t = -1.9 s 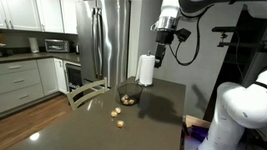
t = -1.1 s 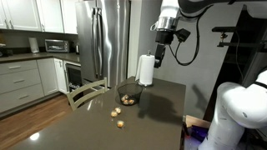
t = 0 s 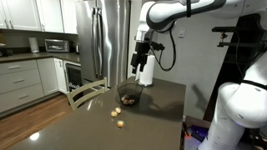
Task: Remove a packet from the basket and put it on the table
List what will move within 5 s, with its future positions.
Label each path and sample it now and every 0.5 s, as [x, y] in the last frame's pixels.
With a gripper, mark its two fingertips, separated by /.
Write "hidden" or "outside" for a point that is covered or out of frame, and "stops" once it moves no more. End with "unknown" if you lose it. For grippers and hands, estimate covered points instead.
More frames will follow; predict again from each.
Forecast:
gripper: [141, 72]/[134, 74] [137, 75]/[129, 78] [135, 75]/[126, 78] [135, 83]/[126, 85] [135, 89]/[126, 91] [134, 90]/[125, 92] [132, 89]/[123, 92] [131, 92]/[123, 94] [131, 93]/[122, 96] stops

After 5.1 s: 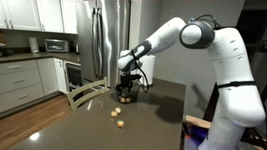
small wrapped orange packet: [124, 95] [124, 95] [124, 95] [123, 95] [124, 95] [124, 96] [124, 96] [124, 96] [124, 94] [127, 90] [127, 85]
gripper: [129, 93]/[121, 96] [127, 94]/[121, 96] [124, 93]/[123, 94] [124, 94]/[123, 94] [126, 93]/[122, 94] [128, 93]/[120, 96] [126, 95]/[121, 97] [125, 96]/[122, 97] [125, 94]/[124, 95] [129, 91]/[127, 91] [129, 86]/[127, 87]

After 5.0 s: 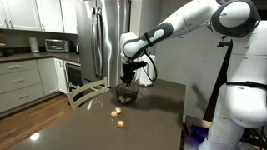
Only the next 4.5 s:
small wrapped orange packet: [127, 85] [123, 88] [119, 92] [116, 97] [114, 101] [112, 106] [110, 109] [108, 110] [107, 111] [105, 112]
gripper: [129, 86]/[127, 87] [125, 88]/[123, 89] [121, 92]/[120, 93] [118, 96]/[117, 97] [116, 100]/[115, 102] [113, 105]/[112, 107] [112, 107]/[111, 109] [113, 106]/[110, 111] [114, 102]/[108, 111] [114, 99]/[109, 108]

